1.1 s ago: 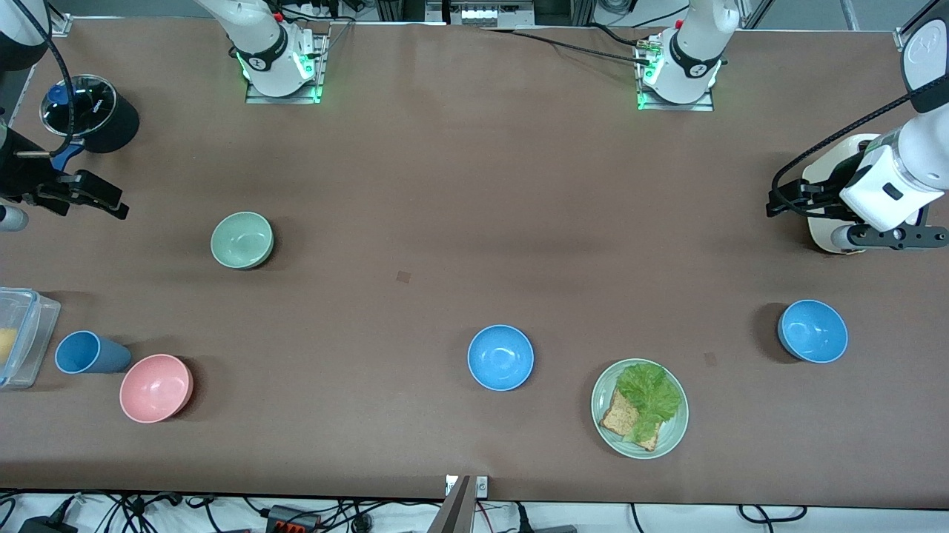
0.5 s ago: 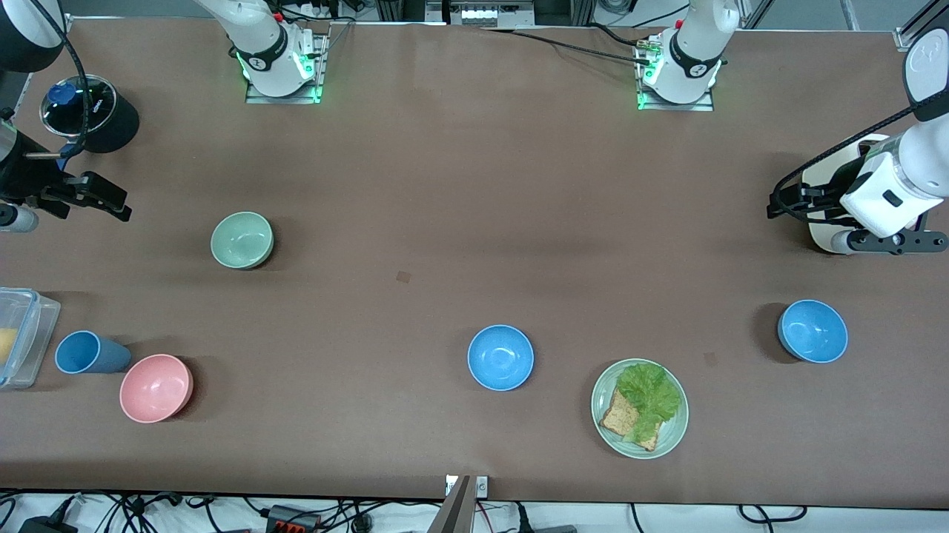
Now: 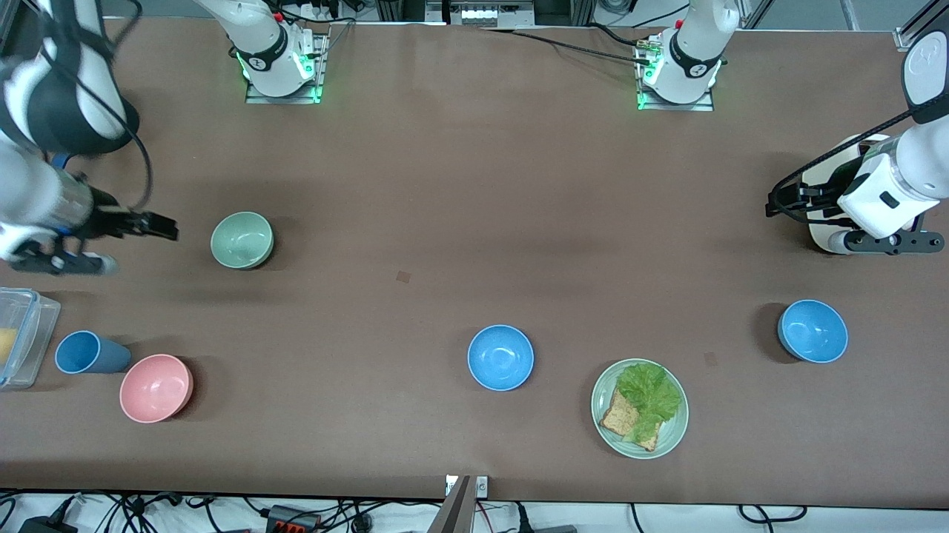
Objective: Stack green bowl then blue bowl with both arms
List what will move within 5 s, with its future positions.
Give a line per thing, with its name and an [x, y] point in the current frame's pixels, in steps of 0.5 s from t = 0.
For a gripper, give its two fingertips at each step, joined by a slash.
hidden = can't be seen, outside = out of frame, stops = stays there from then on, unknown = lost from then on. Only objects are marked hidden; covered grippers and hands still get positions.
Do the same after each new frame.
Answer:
green bowl: [242, 240] [242, 240] [242, 240] [243, 238] [292, 237] [376, 238] [449, 231] [477, 225] stops
blue bowl: [813, 330] [813, 330] [813, 330] [813, 330] [813, 330] [813, 330] [811, 330] [803, 325] [791, 315] [726, 294] [622, 265]
robot's left gripper: [769, 212]/[822, 213] [783, 223]/[838, 225] [822, 291]/[872, 296] [828, 311]/[872, 323] [815, 316]/[855, 328] [804, 323]/[843, 333] [802, 324]/[839, 334] [812, 331]/[822, 333] [816, 328]/[818, 328] [778, 310]/[781, 311] [647, 264]/[649, 264]
robot's right gripper: [124, 233]/[174, 235] [172, 251]/[213, 254] [190, 241]/[225, 244] [211, 233]/[221, 234] [231, 238]/[232, 238] [325, 245]/[327, 245] [428, 222]/[430, 222] [447, 216]/[454, 217] [419, 228]/[456, 239] [312, 273]/[357, 288] [183, 285]/[230, 299]

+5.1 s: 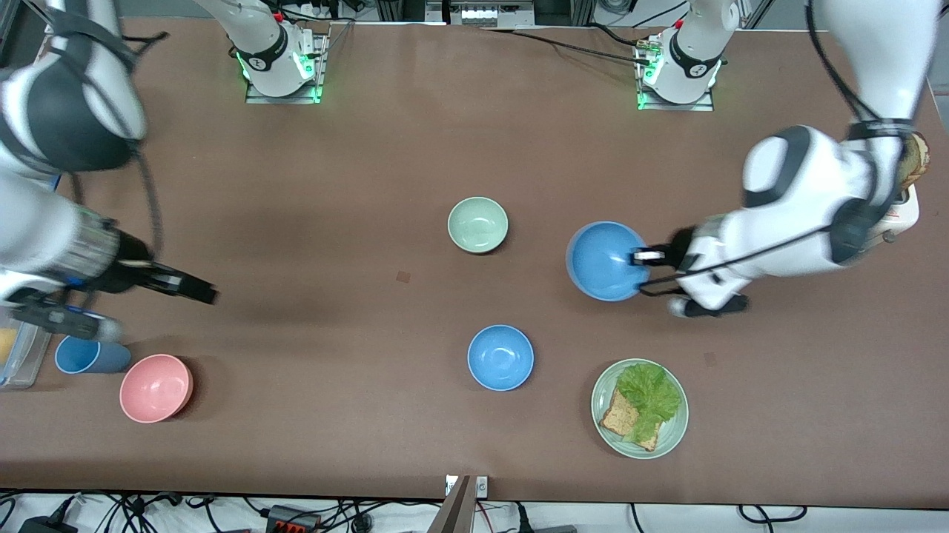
blue bowl: [607, 261] [523, 243] [488, 219] [491, 222] [477, 219] stops
robot's left gripper: [629, 259]/[632, 259] [542, 235]/[544, 235] [510, 214]/[512, 213] [513, 219]/[516, 218] [501, 214]/[504, 214] [502, 226]/[517, 223] [528, 245]/[547, 238] [575, 270]/[616, 265] [647, 278]/[695, 283] [727, 279]/[782, 282] [789, 236]/[849, 235]
robot's right gripper: [163, 283]/[210, 297] [52, 261]/[107, 267] [39, 241]/[96, 246] [56, 224]/[111, 228] [55, 217]/[111, 221] [56, 209]/[112, 213] stops

